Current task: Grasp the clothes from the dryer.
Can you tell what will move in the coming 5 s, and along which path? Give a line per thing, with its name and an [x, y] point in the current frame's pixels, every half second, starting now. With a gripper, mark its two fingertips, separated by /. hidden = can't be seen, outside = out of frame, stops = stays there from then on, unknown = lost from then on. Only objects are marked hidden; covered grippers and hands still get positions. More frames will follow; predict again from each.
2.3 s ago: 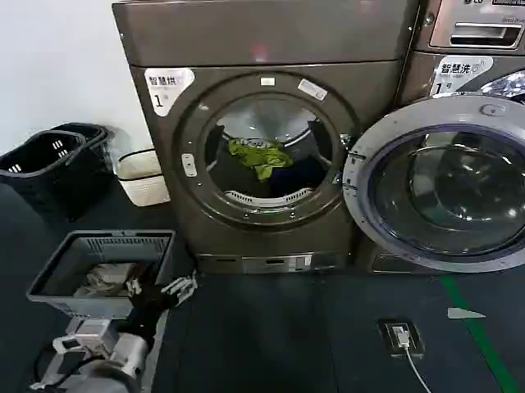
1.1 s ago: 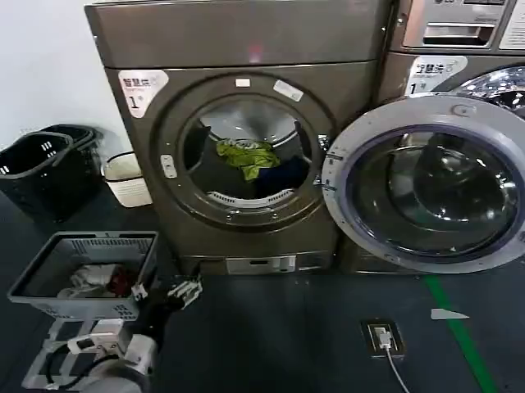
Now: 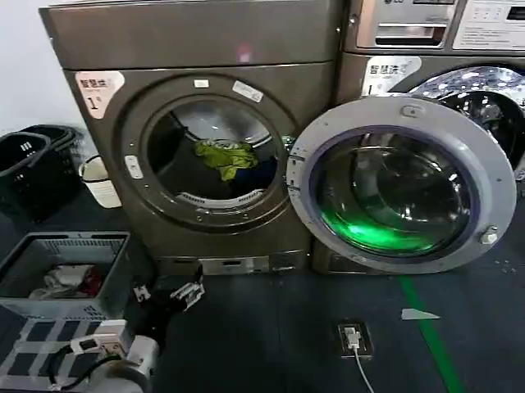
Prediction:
lime green garment: [226, 158] [226, 162] [225, 166] [224, 170] [225, 178] [226, 184] [220, 193] [220, 204] [220, 216] [219, 223] [219, 223]
robot's left gripper: [171, 266]/[203, 265] [170, 263]/[203, 262] [167, 265]/[201, 264] [166, 267]/[199, 266] [166, 267]/[199, 266] [165, 267]/[199, 266] [165, 267]/[198, 266] [165, 267]/[199, 266] [165, 263]/[198, 262] [171, 229]/[202, 229] [198, 195]/[224, 194]

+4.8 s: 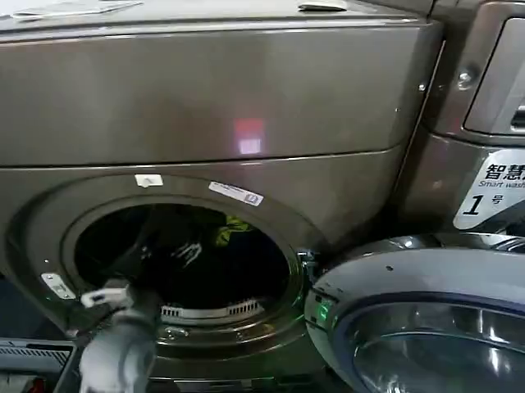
robot's left gripper: [188, 207]/[216, 206] [206, 181]/[231, 180] [220, 164]/[242, 164] [248, 169]/[266, 178] [259, 197]/[267, 216] [250, 214]/[251, 235] [253, 222]/[251, 243] [256, 229]/[253, 250] [259, 244]/[259, 247] [260, 245]/[260, 245] [271, 236]/[271, 236]

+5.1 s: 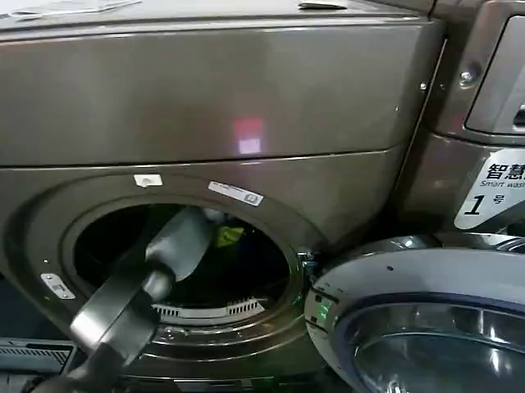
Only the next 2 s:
lime green garment: [220, 229] [217, 230] [218, 237] [219, 246] [218, 248]
robot's left gripper: [274, 231]/[274, 231] [274, 192]/[274, 192] [248, 166]/[248, 166] [220, 174]/[220, 174] [212, 177]/[212, 177]

